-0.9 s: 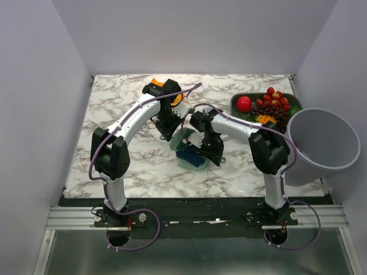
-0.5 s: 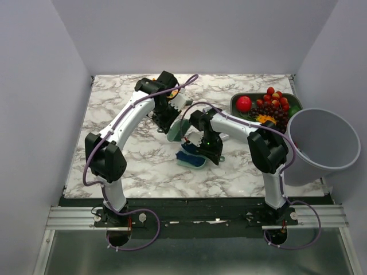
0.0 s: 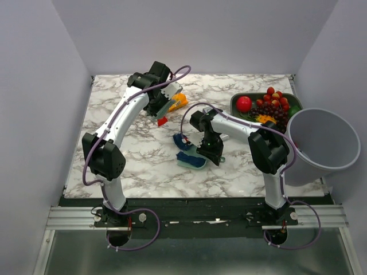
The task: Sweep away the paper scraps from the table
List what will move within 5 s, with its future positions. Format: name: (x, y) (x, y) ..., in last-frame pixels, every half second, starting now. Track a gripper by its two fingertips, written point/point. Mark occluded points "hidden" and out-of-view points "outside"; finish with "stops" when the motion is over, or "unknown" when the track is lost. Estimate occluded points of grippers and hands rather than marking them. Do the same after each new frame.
green hand brush: (163, 108) (158, 108) (168, 129) (164, 126) (176, 136) (180, 138) (184, 125) (182, 111) (168, 95) (164, 103) (171, 113)
green dustpan: (197, 156) (197, 156) (197, 156) (198, 156) (198, 156) (196, 155) (195, 148) (196, 143) (197, 136) (233, 99) (288, 93)
long blue paper scrap: (190, 159) (190, 159) (190, 159) (191, 160) (192, 160) (190, 158) (188, 149) (189, 144) (191, 139) (222, 102) (273, 92)
small blue paper scrap: (182, 142) (182, 142) (184, 144) (189, 148) (193, 152) (193, 151) (194, 144) (196, 139) (198, 133) (234, 95) (286, 91)
red paper scrap: (162, 120) (162, 120) (177, 141) (178, 143) (183, 147) (185, 148) (189, 136) (190, 129) (192, 122) (230, 84) (290, 79)
robot's left gripper: (152, 115)/(153, 115) (151, 115)/(152, 115) (160, 131)/(161, 132) (153, 126)/(153, 126) (169, 139)/(169, 139) (171, 142)/(171, 142) (175, 128)/(175, 128) (170, 115)/(170, 115) (159, 104)/(159, 104) (149, 113)/(149, 113) (165, 124)/(165, 124)
robot's right gripper: (217, 164)/(219, 161) (217, 165)/(219, 161) (218, 165)/(219, 161) (218, 165)/(219, 162) (219, 166)/(220, 162) (217, 164)/(218, 160) (213, 159)/(214, 155) (216, 155)/(217, 151) (217, 151)/(218, 147) (228, 129)/(231, 125) (293, 109)/(299, 108)

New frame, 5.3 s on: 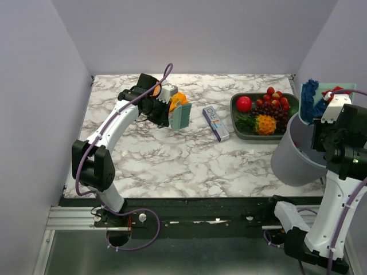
green hand brush: (177, 116) (180, 116) (182, 110) (183, 110) (184, 107) (183, 106) (174, 114) (159, 129) (149, 140) (149, 147) (150, 148)
green dustpan: (326, 105) (338, 116) (348, 118) (347, 113) (348, 103) (319, 63) (240, 69) (203, 114) (198, 150) (200, 156) (200, 156)
long blue paper scrap: (308, 101) (327, 115) (327, 120) (312, 139) (313, 158) (313, 158) (313, 158) hidden (313, 158) (313, 158) hidden
small blue paper scrap: (321, 107) (331, 110) (333, 117) (310, 131) (304, 153) (304, 153) (304, 153) hidden hidden hidden hidden
red paper scrap: (333, 93) (336, 101) (323, 113) (299, 134) (298, 146) (298, 146) (298, 146) hidden hidden hidden hidden
robot's left gripper: (168, 125)/(169, 125) (172, 124)/(172, 124) (174, 117)/(175, 117) (174, 118)/(175, 118) (175, 115)/(175, 115) (176, 112)/(177, 112) (164, 118)/(164, 118) (143, 131)/(143, 131) (141, 143)/(141, 142) (129, 153)/(139, 151) (120, 135)/(136, 135)
robot's right gripper: (315, 138)/(322, 138) (350, 150)/(358, 149) outside outside outside (335, 92)/(342, 88) (252, 87)/(256, 84) (222, 138)/(224, 135) (218, 163)/(219, 159) (220, 168)/(221, 163) (218, 153)/(223, 136)

